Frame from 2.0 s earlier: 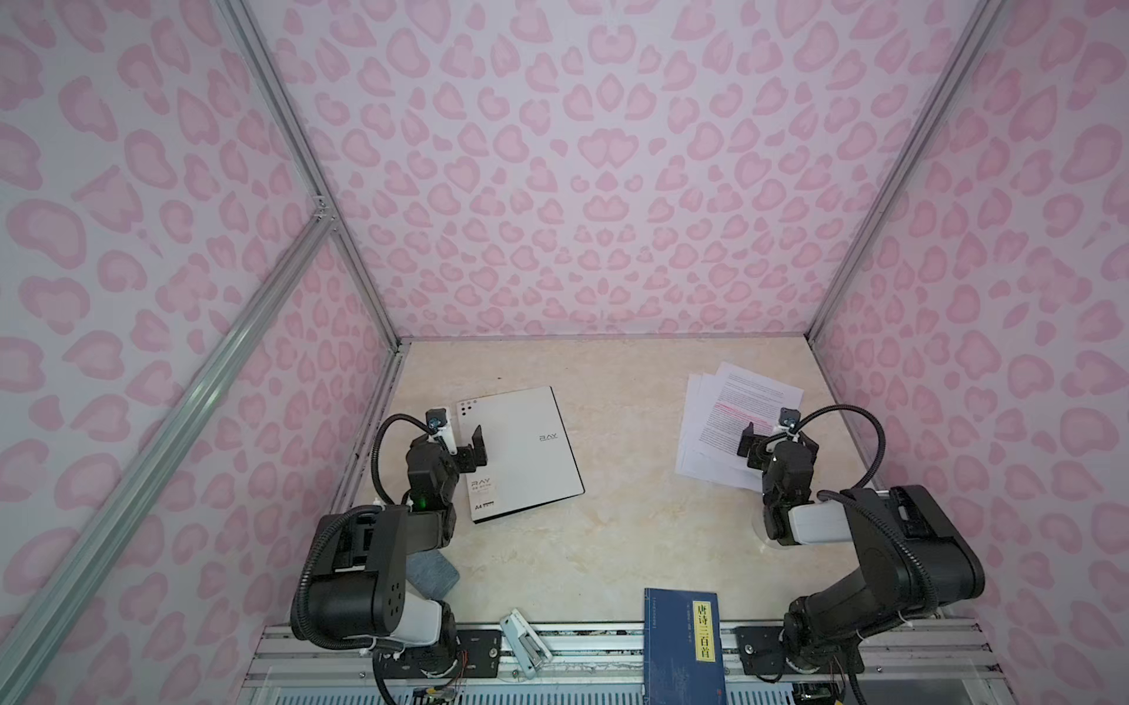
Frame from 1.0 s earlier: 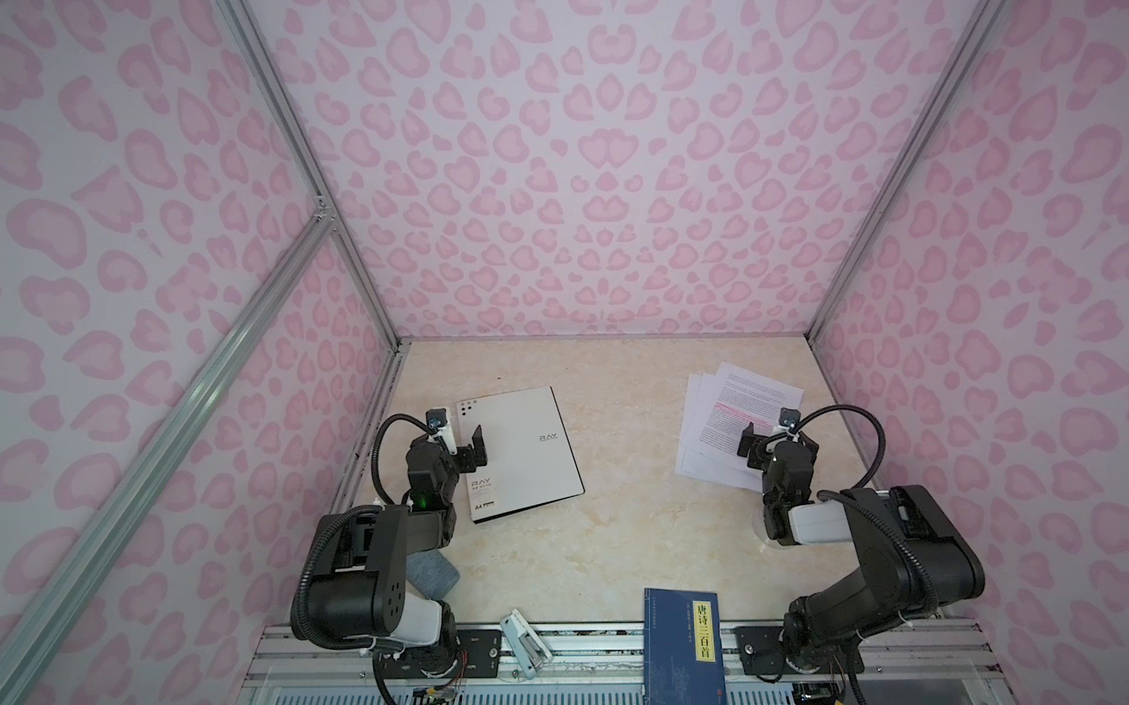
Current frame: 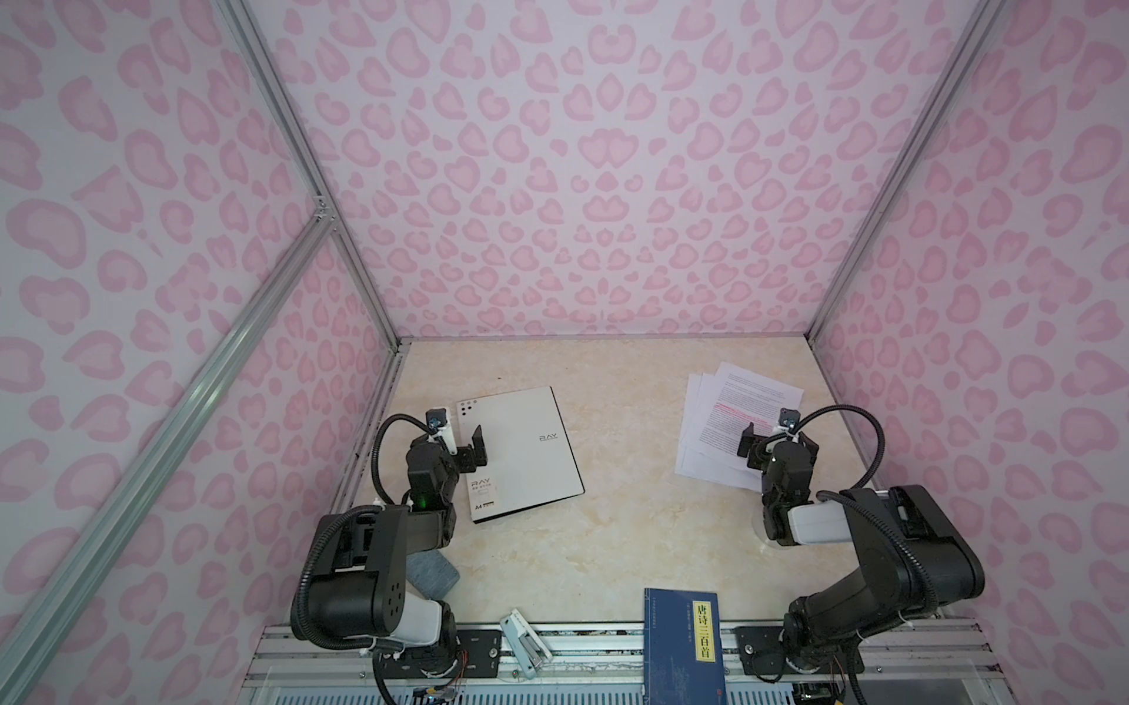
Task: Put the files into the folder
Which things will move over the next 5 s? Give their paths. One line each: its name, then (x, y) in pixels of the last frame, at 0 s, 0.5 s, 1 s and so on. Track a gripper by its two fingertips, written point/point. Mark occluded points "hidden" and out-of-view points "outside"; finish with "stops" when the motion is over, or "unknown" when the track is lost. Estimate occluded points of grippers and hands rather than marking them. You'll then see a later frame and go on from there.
white folder with black interior: (515, 451) (515, 451) (515, 451) (515, 451) (515, 451) (515, 451) (521, 451) (545, 453) (572, 455) stops
robot's left gripper: (436, 431)/(478, 428) (430, 393)/(474, 392) (444, 426)/(485, 414) (451, 452)/(490, 437) (456, 457)/(494, 443) (464, 450)/(502, 439) (467, 445)/(505, 436) (490, 448)/(528, 446) (517, 444)/(555, 449) (522, 438)/(554, 469) (558, 476)/(575, 518)
robot's right gripper: (752, 425)/(798, 434) (752, 401)/(801, 410) (707, 401)/(753, 406) (693, 455)/(736, 458) (692, 458)/(734, 463) (691, 457)/(734, 461) (689, 456)/(732, 461) (684, 453)/(726, 458) (683, 453)/(725, 458) (687, 437)/(723, 452) (707, 425)/(737, 446)

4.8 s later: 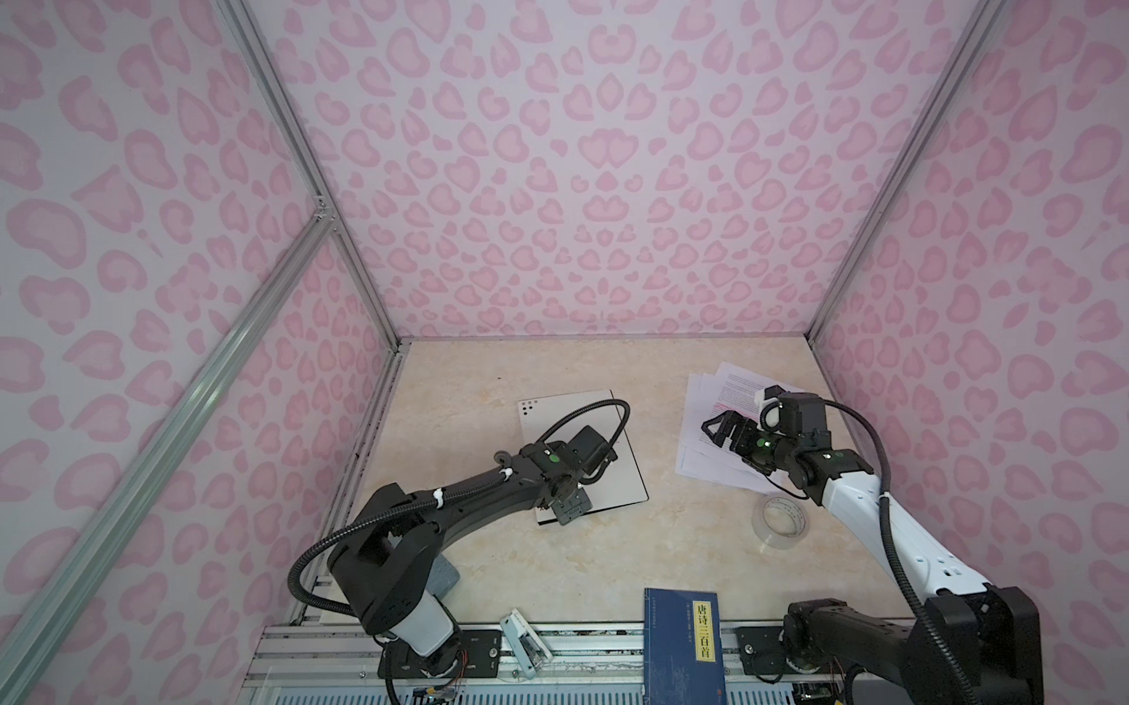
robot's left gripper: (548, 461)/(570, 501) (562, 482)/(576, 525) (559, 472)/(574, 512) (553, 466)/(569, 503) (551, 464)/(566, 501) (550, 463)/(566, 501) (550, 463)/(566, 500) (550, 463)/(567, 499) (555, 457)/(577, 497) (516, 406)/(556, 435) (503, 353)/(548, 357)
robot's right gripper: (704, 426)/(735, 446) (710, 424)/(739, 446) (708, 426)/(737, 447) (687, 437)/(714, 454) (655, 450)/(681, 464) (633, 462)/(657, 474) (616, 464)/(638, 476) (611, 457)/(628, 469) (611, 450)/(626, 464) (609, 440)/(622, 453) (586, 423)/(600, 431)

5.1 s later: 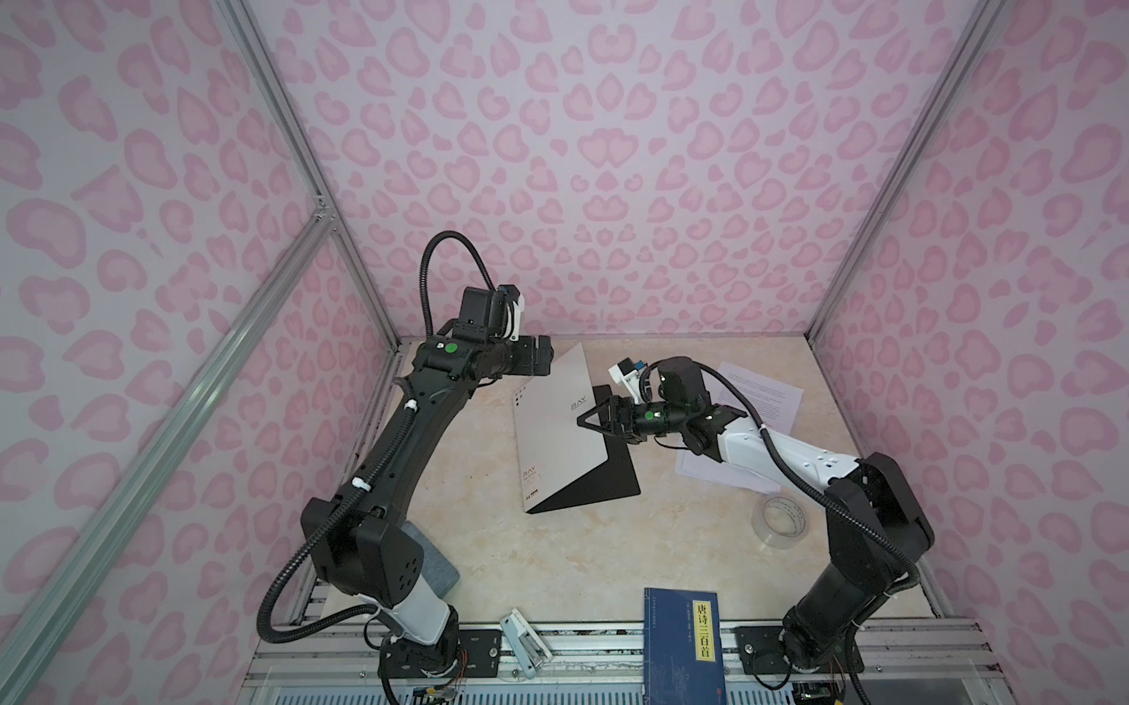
white folder with black interior: (571, 437) (566, 435) (565, 438) (563, 442) (557, 444) (546, 446) (540, 446) (557, 452) (557, 467) stops
robot's left gripper: (507, 352)/(551, 353) (510, 366)/(551, 360) (510, 375)/(550, 366) (496, 381)/(535, 373) (486, 379)/(506, 375) (471, 385)/(472, 385) (477, 383)/(478, 383) (492, 391)/(494, 391) (490, 407)/(491, 406) (483, 417)/(484, 417) (483, 419)/(484, 419)
robot's right gripper: (578, 421)/(593, 429) (547, 425)/(565, 428) (527, 426)/(545, 428) (519, 427)/(537, 430) (515, 421)/(532, 424) (543, 424)/(565, 424) (590, 451)/(617, 448) (605, 450)/(627, 445) (585, 463)/(600, 458) (556, 484)/(566, 480) (550, 493)/(557, 490)

